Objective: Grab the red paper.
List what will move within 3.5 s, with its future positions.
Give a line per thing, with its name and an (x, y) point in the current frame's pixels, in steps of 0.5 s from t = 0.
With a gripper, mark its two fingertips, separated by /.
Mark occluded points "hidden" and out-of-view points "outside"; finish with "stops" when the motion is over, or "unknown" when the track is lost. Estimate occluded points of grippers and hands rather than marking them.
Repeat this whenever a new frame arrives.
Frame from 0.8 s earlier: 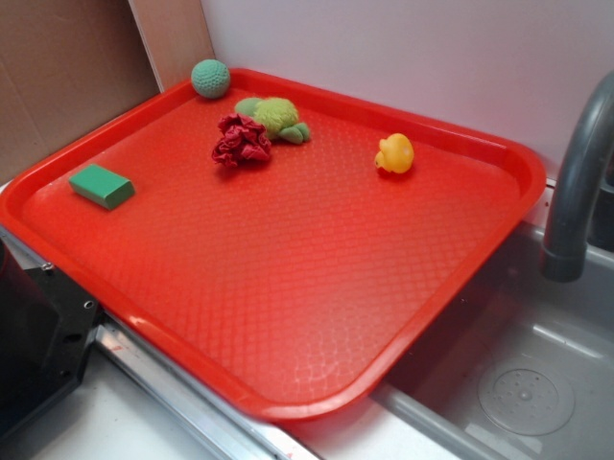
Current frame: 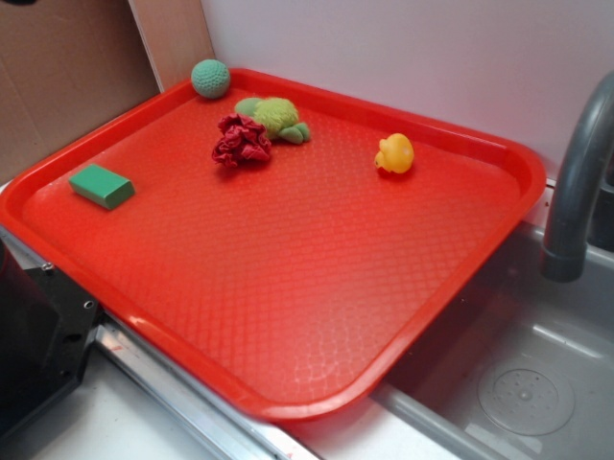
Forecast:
crumpled red paper: (241, 140) (241, 140) (241, 140) (242, 140) (246, 141) (250, 143) (217, 104) (184, 65)
robot's right gripper: outside/(34, 0) (66, 39)/(116, 64) (186, 91)/(229, 122) (218, 116)/(254, 146) (220, 154)/(250, 182) (225, 164)/(242, 180) (219, 162)/(232, 173) (142, 101)/(154, 105)

